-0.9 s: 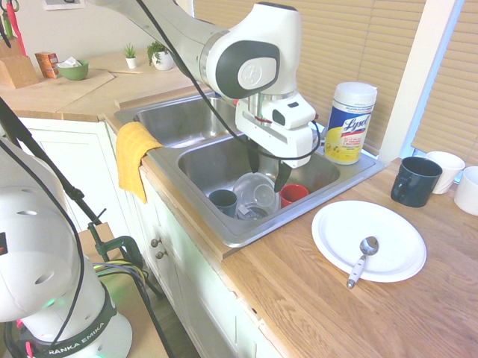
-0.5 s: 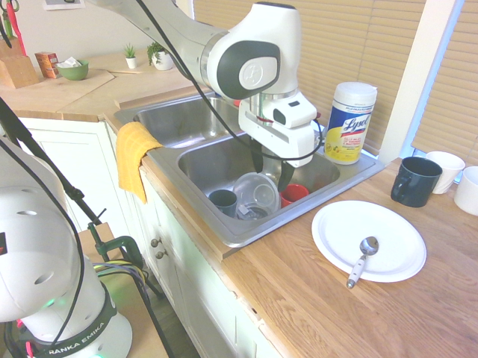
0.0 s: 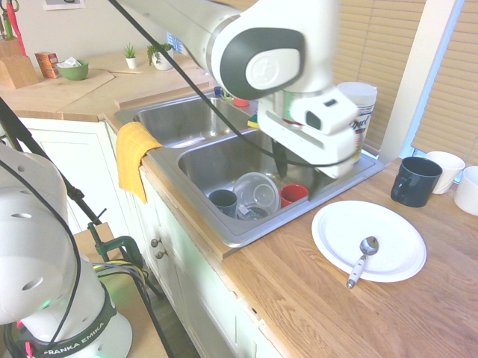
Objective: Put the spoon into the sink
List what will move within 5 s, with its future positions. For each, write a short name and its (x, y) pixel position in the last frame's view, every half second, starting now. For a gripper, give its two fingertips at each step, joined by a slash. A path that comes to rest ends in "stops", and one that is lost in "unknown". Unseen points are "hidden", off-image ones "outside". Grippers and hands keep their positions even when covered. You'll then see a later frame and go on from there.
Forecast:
metal spoon with white handle: (362, 262) (362, 262) (362, 262) (362, 262) (362, 263) (360, 259) (357, 258) (345, 238) (330, 212) (315, 185) (297, 179)
white paper plate: (369, 241) (369, 241) (369, 241) (369, 241) (372, 242) (385, 247) (379, 245) (377, 243) stops
gripper: (316, 197)/(289, 176) (377, 234)/(336, 211) (384, 252)/(342, 230) (382, 266)/(341, 242) (381, 270)/(341, 247) (374, 266)/(346, 250) (365, 261)/(355, 256) (361, 258)/(360, 258) (370, 246)/(369, 246) (325, 189)/(325, 189) (274, 163)/(274, 163)

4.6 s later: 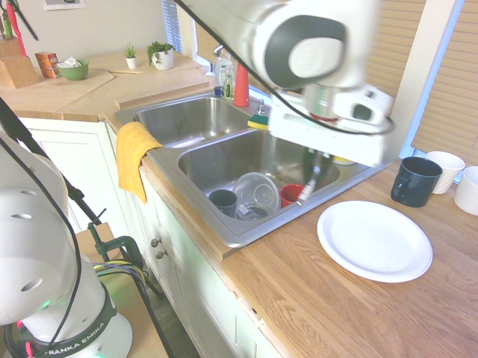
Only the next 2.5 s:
metal spoon with white handle: (312, 180) (293, 178) (274, 177) (260, 180) (265, 191) (267, 193)
gripper: (311, 181)/(311, 181) (268, 162)/(268, 162) (264, 167)/(264, 167) (265, 177)/(265, 177) (271, 187)/(271, 187) (274, 188)/(274, 188)

